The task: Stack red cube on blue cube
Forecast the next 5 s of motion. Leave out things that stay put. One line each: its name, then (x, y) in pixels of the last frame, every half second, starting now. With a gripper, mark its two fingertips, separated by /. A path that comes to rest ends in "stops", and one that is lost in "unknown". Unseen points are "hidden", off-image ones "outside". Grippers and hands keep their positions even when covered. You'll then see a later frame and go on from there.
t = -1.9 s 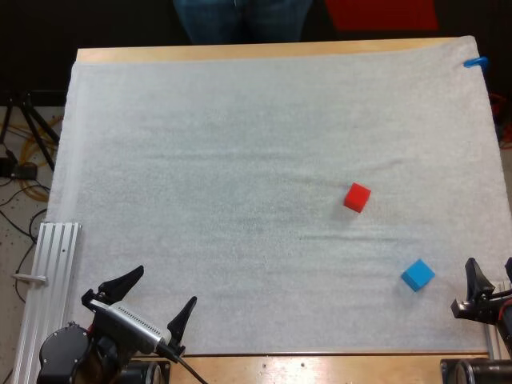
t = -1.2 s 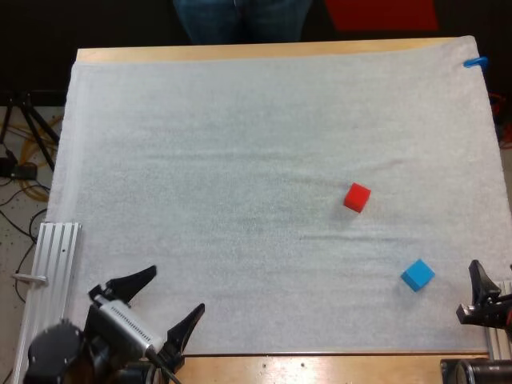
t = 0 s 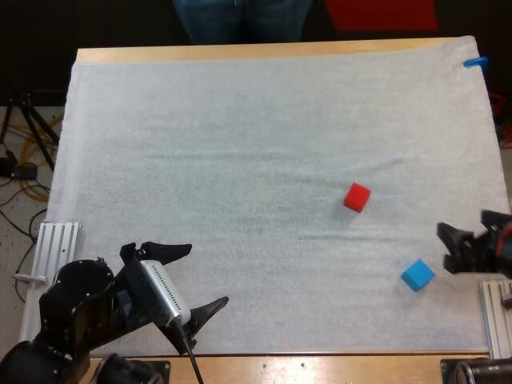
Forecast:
robot's right gripper: (439, 228)/(480, 205) (388, 200)/(418, 171) (363, 191)/(386, 162) (356, 196)/(377, 169) (352, 202)/(371, 175) (349, 205)/(368, 180) (353, 201)/(364, 186) (360, 191)/(373, 175) (380, 197)/(396, 180) (406, 251)/(424, 236) (418, 278)/(436, 263)

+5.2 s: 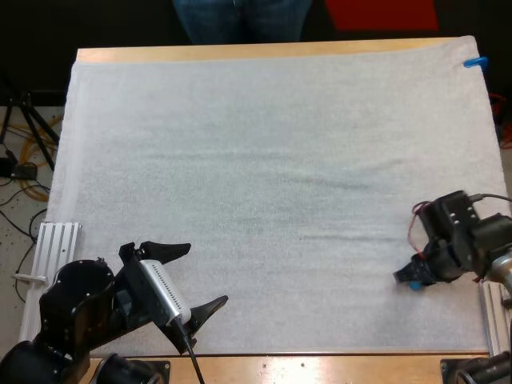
robot's left gripper: (191, 249)/(225, 294) (191, 249)/(225, 294) (191, 249)/(225, 294) (192, 250)/(226, 296) (174, 218)/(216, 252) (136, 201)/(186, 225) (112, 268)/(170, 301) (110, 314)/(168, 349) (110, 300)/(168, 330) (124, 270)/(176, 290) (128, 270)/(179, 288)
robot's right gripper: (420, 271)/(439, 258) (419, 274)/(437, 261) (415, 275)/(440, 257) (417, 257)/(445, 238) (430, 227)/(463, 210) (458, 217)/(496, 205) (488, 250)/outside outside (505, 272)/outside (476, 265)/outside (474, 268)/outside

